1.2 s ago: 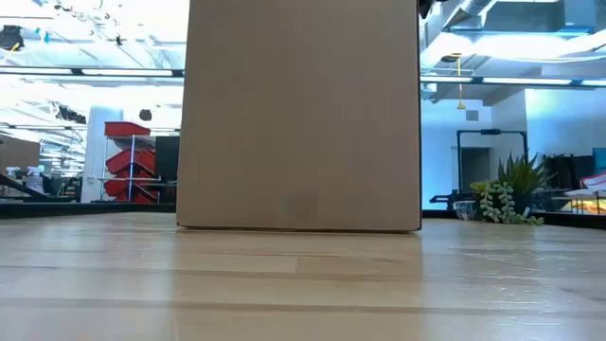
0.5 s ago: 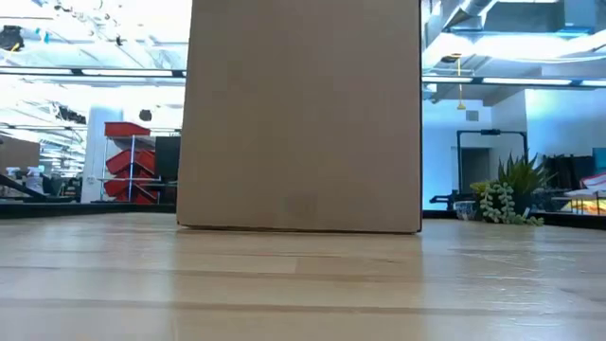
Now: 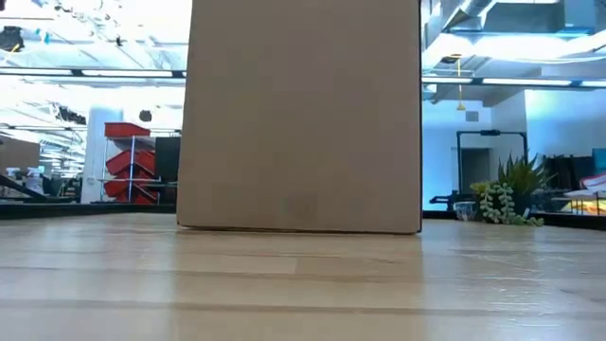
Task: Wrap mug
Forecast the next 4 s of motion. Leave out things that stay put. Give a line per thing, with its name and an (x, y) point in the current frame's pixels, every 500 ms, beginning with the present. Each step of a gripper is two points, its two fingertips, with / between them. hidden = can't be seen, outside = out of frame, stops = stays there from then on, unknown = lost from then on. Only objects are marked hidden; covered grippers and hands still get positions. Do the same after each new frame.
left gripper: outside outside (157, 8)/(154, 3) (161, 29)/(158, 25) (165, 61)/(162, 56) (169, 97)/(167, 93) (160, 88)/(157, 83) (156, 84)/(153, 80) (154, 83)/(151, 79)
right gripper: outside outside (451, 30)/(469, 16) (456, 60)/(469, 45) (462, 97)/(471, 82) (466, 136)/(474, 122) (490, 137)/(492, 122) (497, 114)/(505, 100) (498, 85)/(516, 72)

